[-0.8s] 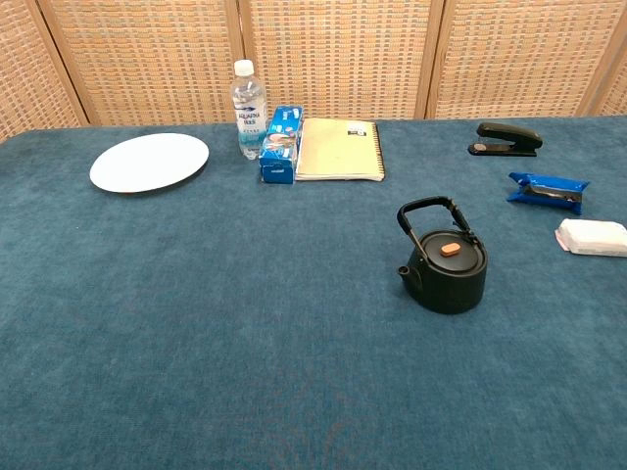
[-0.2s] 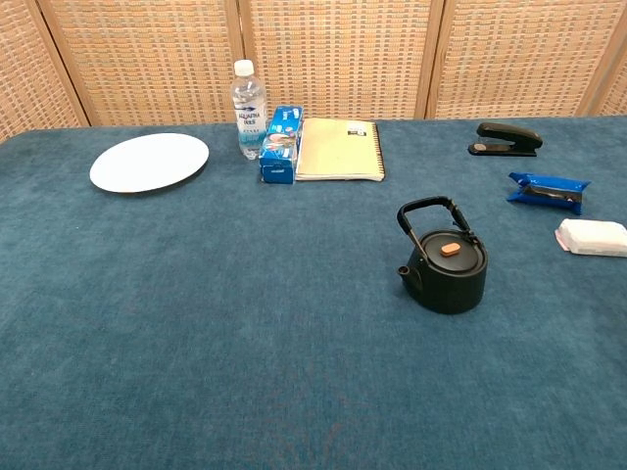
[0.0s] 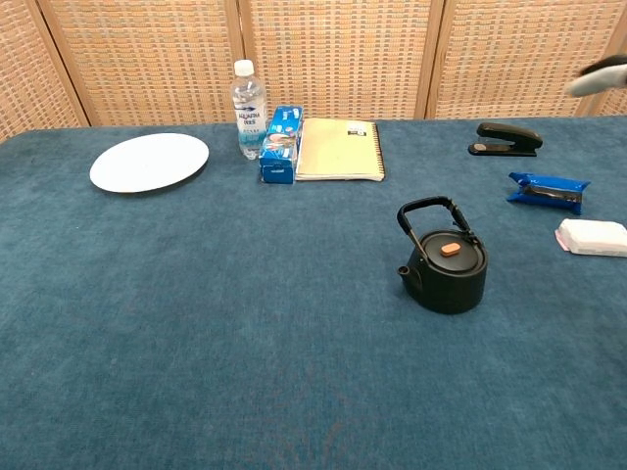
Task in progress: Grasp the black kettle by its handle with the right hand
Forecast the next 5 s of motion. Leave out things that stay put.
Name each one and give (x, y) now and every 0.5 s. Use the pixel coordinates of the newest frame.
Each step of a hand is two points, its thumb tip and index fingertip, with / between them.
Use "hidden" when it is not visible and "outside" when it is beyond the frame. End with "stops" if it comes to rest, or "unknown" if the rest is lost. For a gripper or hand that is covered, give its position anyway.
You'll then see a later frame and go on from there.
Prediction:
black kettle: (446, 265) (446, 265) (446, 265) (446, 265) (449, 268) (451, 269) (454, 272) stops
right robot hand: (625, 147)/(566, 91) (521, 190)/(460, 135) (456, 216)/(400, 167) (454, 231)/(405, 192) (456, 240)/(419, 211) (471, 245)/(441, 218) (509, 270)/(467, 236) (525, 287)/(484, 252) (523, 312)/(481, 274) (525, 338)/(483, 299) (518, 347)/(502, 306)

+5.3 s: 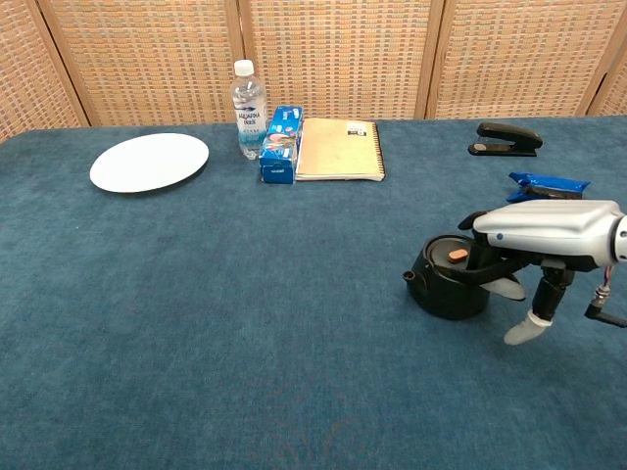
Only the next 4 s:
black kettle: (456, 276) (455, 275) (458, 273) (461, 268) (462, 253) (493, 246) (481, 231) (475, 204) (468, 183)
right robot hand: (506, 340)/(522, 296) (486, 329)/(522, 266) (466, 303)/(515, 241) (450, 269)/(509, 211) (411, 177)/(510, 200) (448, 201)/(510, 194) (443, 184)/(505, 177) (434, 154)/(496, 146) (423, 131)/(487, 121)

